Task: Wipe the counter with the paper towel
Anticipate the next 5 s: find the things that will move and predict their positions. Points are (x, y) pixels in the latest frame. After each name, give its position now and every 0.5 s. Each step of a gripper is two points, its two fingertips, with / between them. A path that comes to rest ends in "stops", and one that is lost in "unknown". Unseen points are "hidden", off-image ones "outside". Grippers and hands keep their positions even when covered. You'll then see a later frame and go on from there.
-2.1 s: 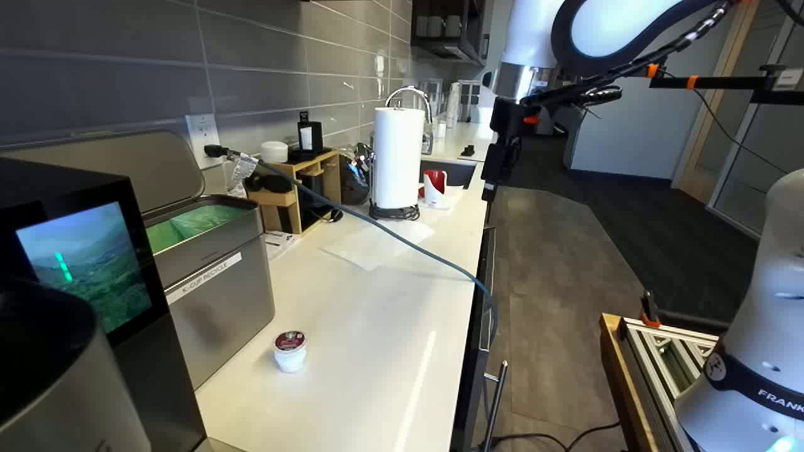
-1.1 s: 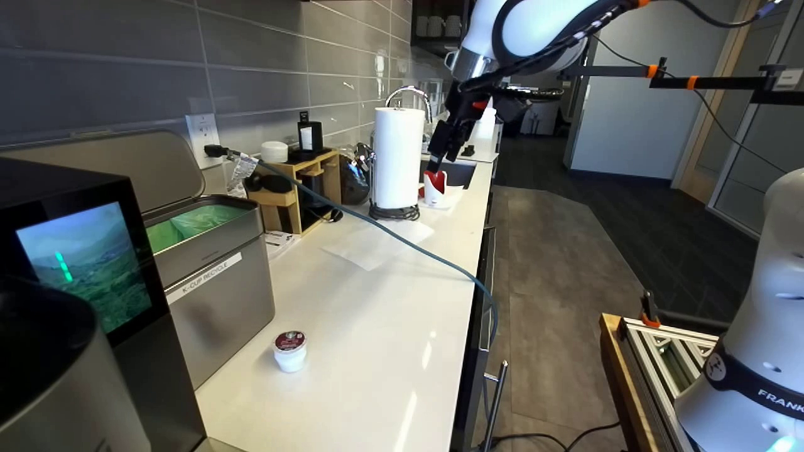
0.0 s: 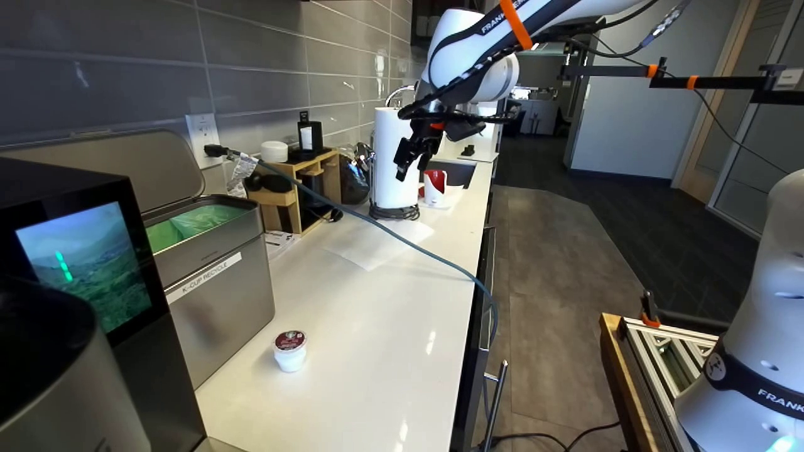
white paper towel sheet: (378, 242) (378, 242) (378, 242) (378, 242) (377, 241) (385, 235) (402, 223) (419, 212) (441, 205) (465, 199) (490, 193)
gripper: (421, 170)/(402, 180) (399, 190)/(379, 200) (396, 198)/(375, 207) (393, 221)/(371, 229) (392, 230)/(370, 239) (385, 229)/(372, 235) (378, 230)/(378, 230) (404, 204)/(403, 204) (452, 168)/(451, 169) (465, 164)/(465, 165) (482, 171)/(482, 172)

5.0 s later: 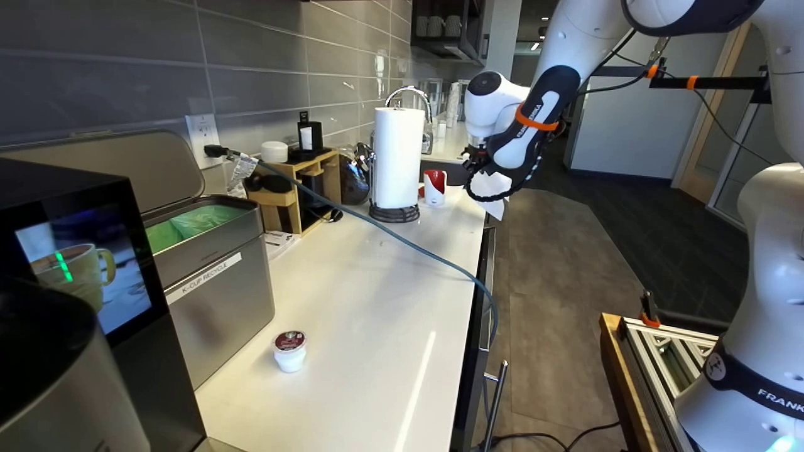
white paper towel sheet: (490, 193) (495, 213) (501, 232) (496, 236) (479, 239) (447, 239) (422, 236) (417, 231) (430, 222) (436, 218) (424, 228)
gripper: (482, 171)/(482, 172) (481, 200)/(480, 201) (487, 222)/(487, 223) (477, 230)/(477, 230) (463, 236)/(463, 236) (430, 236)/(430, 236) (404, 232)/(404, 232) (404, 228)/(404, 228) (413, 217)/(413, 218) (442, 210)/(442, 211) (412, 234)/(411, 234)

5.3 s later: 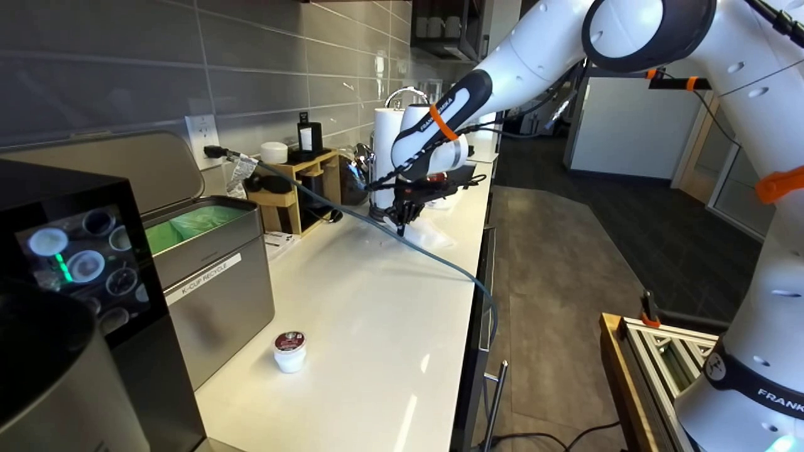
white paper towel sheet: (417, 234) (402, 236) (397, 232) (423, 209) (443, 207) (471, 203) (493, 216) (490, 231) (485, 236) (478, 239) (455, 243)
gripper: (402, 234)/(402, 234) (377, 241)/(377, 241) (385, 230)/(384, 230) (418, 199)/(418, 199) (428, 200)/(428, 200) (465, 191)/(465, 191) (485, 199)/(485, 199) (475, 227)/(475, 227) (470, 231)/(469, 231) (461, 236)/(461, 236) (438, 242)/(438, 242)

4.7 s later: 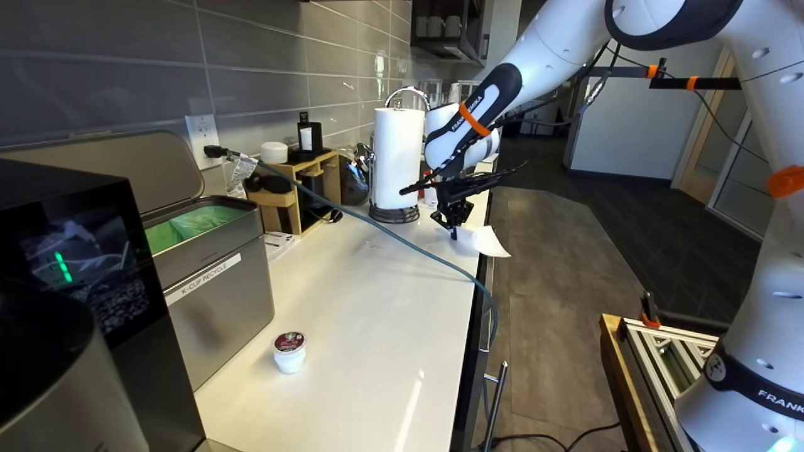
white paper towel sheet: (475, 240) (445, 245) (414, 244) (411, 238) (413, 232) (427, 224) (432, 231) stops
gripper: (456, 237)/(456, 237) (428, 244)/(427, 244) (401, 247)/(401, 247) (384, 245)/(384, 246) (396, 230)/(395, 230) (421, 220)/(421, 220) (427, 227)/(420, 233) (438, 204)/(423, 218) (445, 208)/(430, 225) (435, 225)/(421, 246) (405, 237)/(393, 262)

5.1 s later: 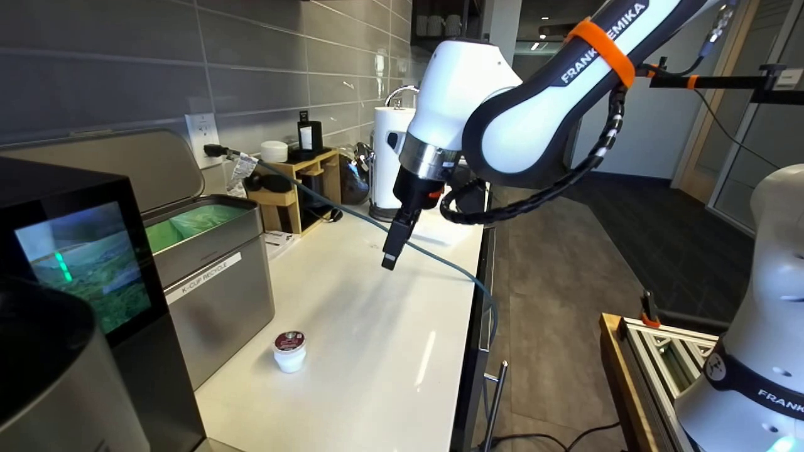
gripper: (401, 241)/(389, 266) (357, 283)/(335, 315) (343, 291)/(319, 324) (320, 317)/(294, 356) (305, 317)/(278, 360) (290, 328)/(269, 360) (296, 315)/(271, 349) (304, 319)/(276, 361) (302, 326)/(280, 357) (293, 328)/(275, 353) (289, 327)/(273, 352)

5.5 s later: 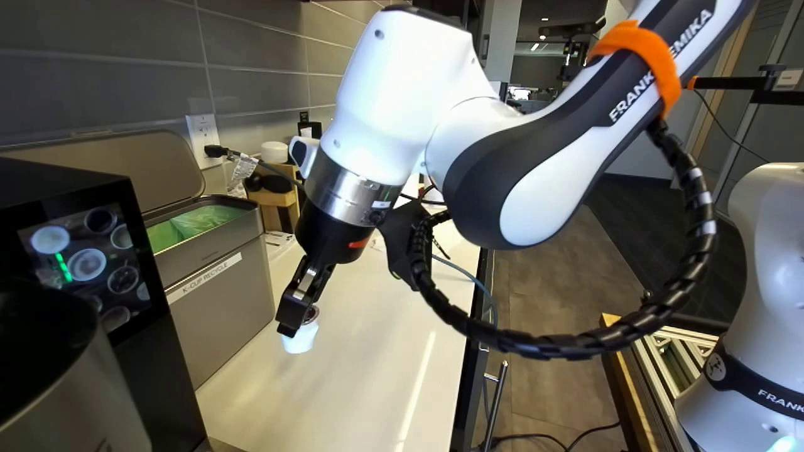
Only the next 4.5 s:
white coffee pod with dark red lid: (298, 329) (308, 278) (307, 248) (301, 229) (228, 218) (122, 210) hidden hidden hidden hidden
gripper: (301, 304)/(287, 330) (312, 252)/(299, 276) (307, 206)/(296, 233) (300, 192)/(288, 219) (260, 178)/(249, 209) (152, 135)/(131, 177) outside outside outside outside

